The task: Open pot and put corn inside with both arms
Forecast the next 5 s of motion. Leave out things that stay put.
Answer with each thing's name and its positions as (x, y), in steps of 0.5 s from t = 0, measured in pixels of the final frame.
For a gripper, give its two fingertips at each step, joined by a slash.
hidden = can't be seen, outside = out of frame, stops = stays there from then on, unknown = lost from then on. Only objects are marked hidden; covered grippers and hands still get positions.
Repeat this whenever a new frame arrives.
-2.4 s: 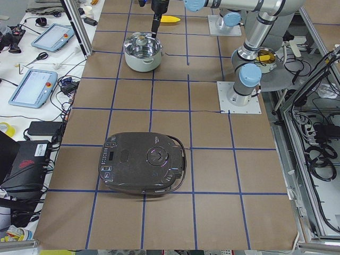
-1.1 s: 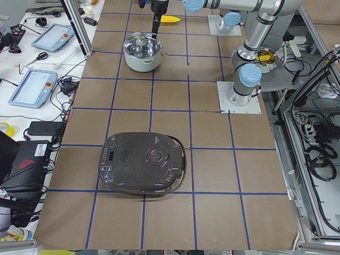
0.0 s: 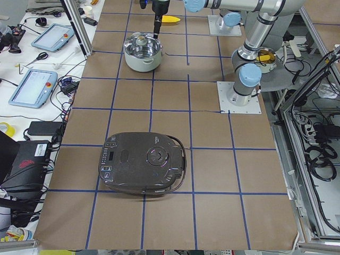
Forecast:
robot's left gripper: (155, 39)/(156, 29) (155, 39)/(157, 29) (152, 38)/(153, 28) (141, 34)/(141, 24) (138, 39)/(139, 30) (140, 44)/(140, 35) (140, 44)/(140, 36) (142, 45)/(142, 36) (141, 45)/(142, 39) (141, 44)/(142, 39) (140, 42)/(140, 37)
robot's right gripper: outside outside outside (166, 1)/outside (163, 5)/outside (164, 16)/(165, 10) (165, 22)/(166, 16) (165, 24)/(166, 18) (165, 25)/(166, 20) (162, 22)/(162, 19) (155, 14)/(156, 11)

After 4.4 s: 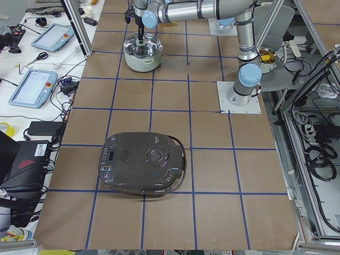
glass pot lid: (142, 45) (139, 41) (136, 44) (135, 59) (133, 73) (135, 86) (139, 97) (141, 103) (142, 109) (143, 112) (143, 114)
yellow corn cob: hidden hidden hidden hidden (142, 36) (142, 37) (141, 40) (141, 46) (141, 53) (141, 53) hidden
robot's left gripper: (141, 44)/(142, 38) (141, 43)/(141, 38) (135, 37)/(135, 31) (132, 45)/(132, 38) (131, 72)/(131, 65) (133, 92)/(135, 86) (138, 100)/(139, 93) (140, 106)/(141, 100) (141, 109)/(142, 102) (142, 111)/(143, 105) (141, 112)/(142, 104)
robot's right gripper: (162, 23)/(163, 20) (156, 15)/(158, 12) (149, 11)/(150, 9) (143, 22)/(145, 20) (138, 36)/(139, 33) (138, 42)/(139, 39) (139, 47)/(140, 43) (143, 40)/(144, 33) (141, 18)/(144, 11) (152, 3)/outside outside

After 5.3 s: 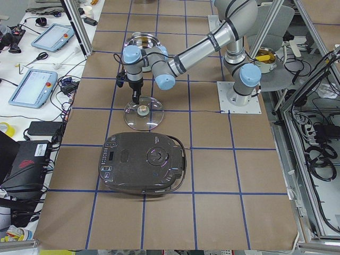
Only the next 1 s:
robot's left gripper: (138, 104)/(139, 96) (142, 62)/(143, 55) (154, 35)/(155, 27)

